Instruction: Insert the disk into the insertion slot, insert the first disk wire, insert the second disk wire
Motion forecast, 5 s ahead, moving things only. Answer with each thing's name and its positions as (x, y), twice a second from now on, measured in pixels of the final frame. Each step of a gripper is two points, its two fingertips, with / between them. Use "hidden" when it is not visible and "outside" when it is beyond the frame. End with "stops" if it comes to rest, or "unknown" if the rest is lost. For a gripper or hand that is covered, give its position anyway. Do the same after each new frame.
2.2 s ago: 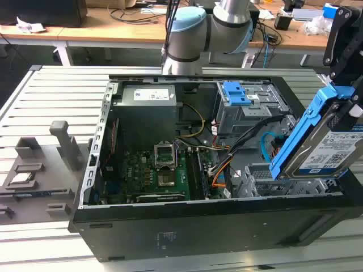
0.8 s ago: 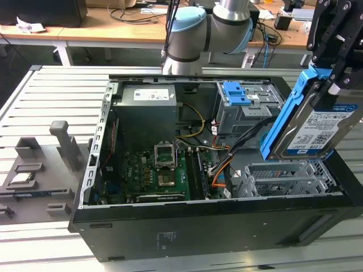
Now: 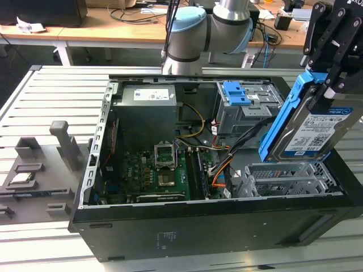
hard disk in blue caddy: (314, 119) (311, 123) (309, 126) (306, 130) (304, 134) (302, 138) (301, 141) (299, 144) (297, 148) (294, 152) (281, 172)
black two-finger gripper: (317, 110)/(313, 103) (313, 115)/(309, 107) (309, 119)/(305, 111) (306, 123)/(302, 115) (304, 127)/(300, 120) (303, 132)/(299, 124) (301, 135)/(297, 127) (299, 138)/(295, 130) (296, 141)/(292, 133) (294, 145)/(290, 137) (295, 145)/(287, 131)

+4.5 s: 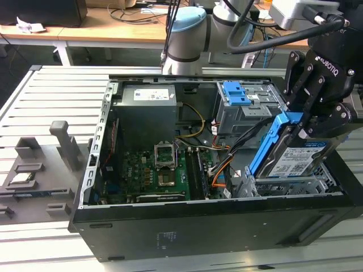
hard disk in blue caddy: (294, 152) (281, 172) (273, 184) stops
black two-finger gripper: (294, 145)/(290, 137) (295, 145)/(287, 131) (294, 145)/(285, 129) (293, 144)/(286, 132) (292, 143)/(286, 134) (290, 142)/(287, 137) (289, 142)/(287, 139) (289, 143)/(286, 139) (294, 135)/(291, 131) (296, 126)/(293, 123) (296, 117)/(294, 114)

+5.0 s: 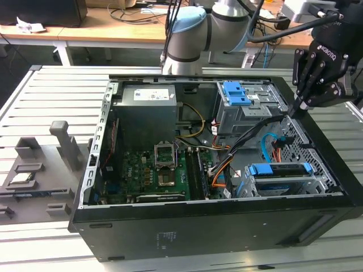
black two-finger gripper: (296, 117)/(294, 114) (295, 122)/(293, 119) (295, 127)/(293, 124) (293, 132)/(292, 129) (290, 137)/(289, 134) (292, 140)/(287, 132) (293, 142)/(286, 129) (291, 143)/(286, 134) (289, 144)/(286, 138) (288, 144)/(286, 141) (289, 146)/(287, 143)

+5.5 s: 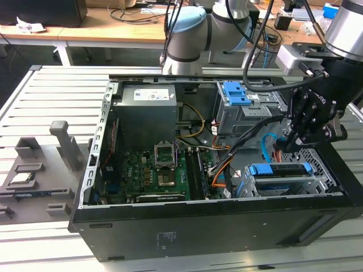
multicolored power wire with black plug: (279, 153) (280, 153) (281, 153) (282, 154) (284, 155) (285, 156) stops
black two-finger gripper: (291, 151)/(289, 147) (292, 150)/(290, 147) (293, 151)/(291, 148) (294, 156)/(291, 152) (294, 160)/(292, 157) (295, 164)/(293, 161) (295, 165)/(293, 162) (296, 166)/(294, 163) (296, 167)/(294, 164) (298, 165)/(296, 161) (305, 150)/(303, 147)

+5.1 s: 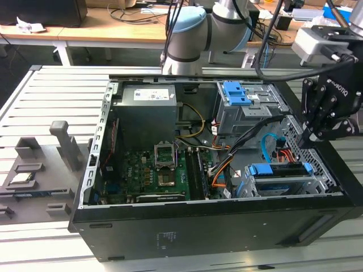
black two-finger gripper: (306, 147)/(304, 144) (307, 147)/(304, 143) (307, 146)/(303, 140) (307, 147)/(301, 134) (291, 147)/(286, 136) (283, 147)/(279, 137) (280, 146)/(277, 138) (281, 150)/(278, 143) (282, 154)/(279, 148) (283, 158)/(280, 152) (283, 161)/(281, 157)

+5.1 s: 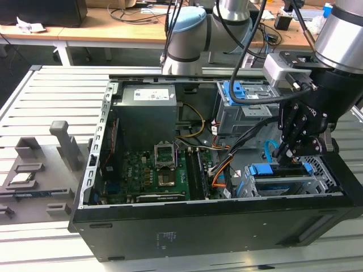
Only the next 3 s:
black two-finger gripper: (284, 162)/(281, 158) (284, 163)/(282, 159) (285, 165)/(282, 161) (284, 166)/(282, 163) (287, 161)/(285, 157) (292, 150)/(289, 147) (296, 142)/(293, 138)

